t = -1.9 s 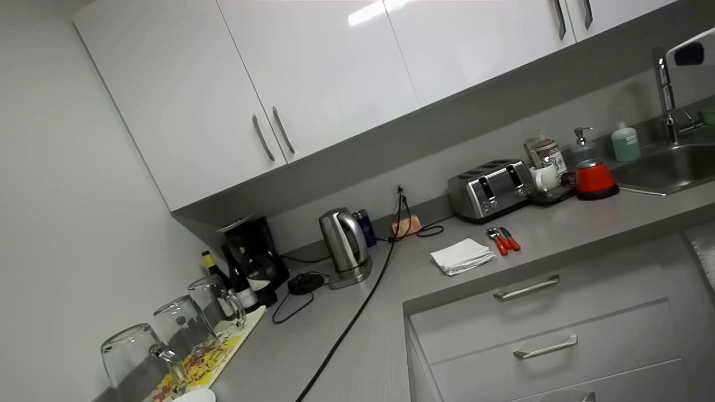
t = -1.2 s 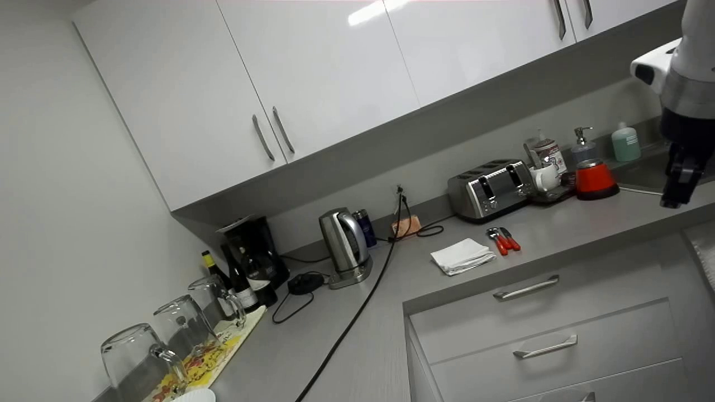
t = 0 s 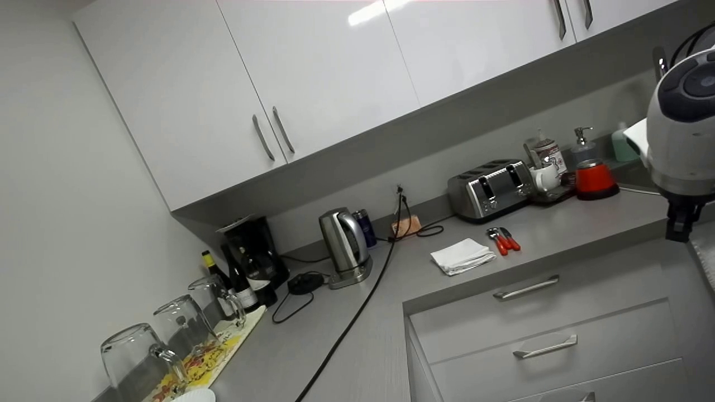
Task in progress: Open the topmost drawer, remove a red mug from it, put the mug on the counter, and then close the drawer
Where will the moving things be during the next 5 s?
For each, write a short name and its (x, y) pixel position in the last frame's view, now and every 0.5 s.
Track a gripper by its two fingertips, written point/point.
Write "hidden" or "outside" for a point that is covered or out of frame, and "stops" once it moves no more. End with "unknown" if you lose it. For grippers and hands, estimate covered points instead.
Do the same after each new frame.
gripper: (688, 187)/(675, 232) (655, 188)/(648, 232) (591, 227)/(597, 267) (569, 257)/(579, 293) (562, 264)/(569, 299) (562, 266)/(569, 301) (558, 271)/(565, 305) (550, 273)/(556, 306) (546, 274)/(550, 305) (541, 274)/(546, 302) (540, 277)/(542, 292)

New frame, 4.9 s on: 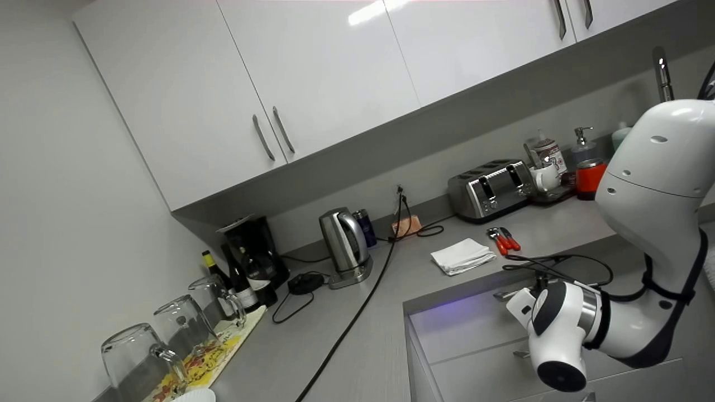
white drawer with metal handle: (538, 304) (538, 304) (538, 304) (544, 309) (550, 315) (563, 331) (567, 338) stops
red mug: hidden hidden hidden hidden (511, 293) (527, 307) (537, 318) stops
gripper: (540, 274)/(542, 294) (539, 278)/(540, 282) (539, 278)/(539, 281) (541, 281)/(541, 284) (546, 289)/(547, 292) (570, 326)/(571, 330) (573, 334)/(573, 339) (575, 336)/(583, 362) (582, 325)/(611, 379) (569, 294)/(602, 341) (565, 267)/(592, 305)

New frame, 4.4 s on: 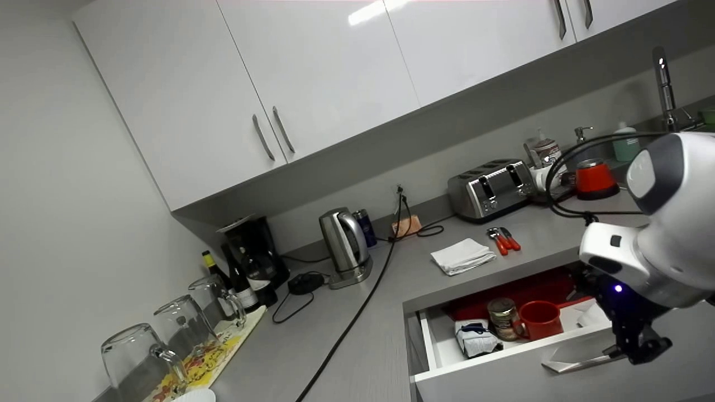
gripper: (571, 302)/(605, 352) (566, 266)/(593, 303) (574, 282)/(601, 320) (564, 303)/(586, 338) (535, 280)/(541, 308) (530, 254)/(529, 280) (543, 268)/(538, 294) (548, 279)/(541, 305) (548, 290)/(540, 315) (541, 301)/(533, 326) (542, 309)/(534, 335)

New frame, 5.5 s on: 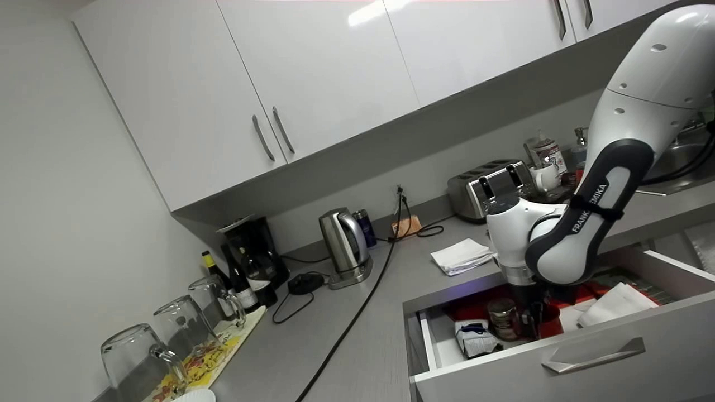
red mug: (541, 323) (542, 324) (541, 323) (534, 319) (515, 291) (502, 254) (521, 216) (552, 206) (574, 216) (570, 222) (567, 223)
gripper: (547, 318)/(540, 344) (548, 336)/(544, 354) (543, 343)/(542, 345) (533, 337)/(533, 338) (507, 312)/(506, 313) (498, 268)/(498, 269) (514, 222)/(513, 223) (550, 212)/(550, 213) (567, 223)/(566, 224) (562, 230)/(561, 230) (562, 228)/(551, 234)

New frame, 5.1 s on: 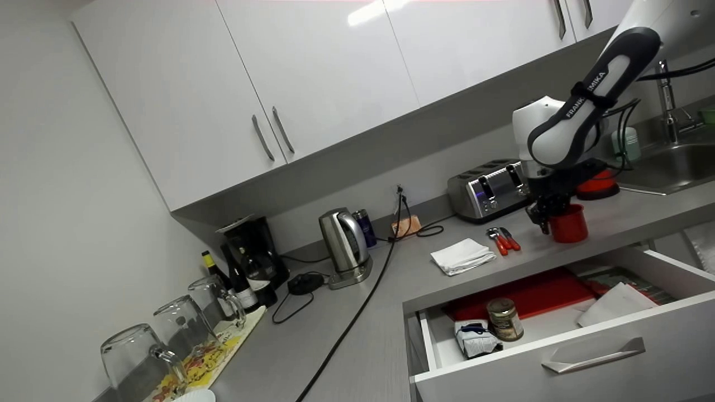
white drawer with metal handle: (569, 339) (569, 339) (569, 339) (569, 339) (569, 339) (569, 339) (569, 339) (568, 339) (567, 337) (564, 333) (553, 318)
gripper: (562, 226)/(550, 234) (561, 213)/(537, 227) (536, 198)/(513, 212) (515, 228)/(498, 246) (531, 301)/(528, 334) (558, 353)/(567, 397) (564, 389)/outside (543, 374)/outside (535, 367)/outside (528, 353)/(527, 393) (525, 322)/(517, 354)

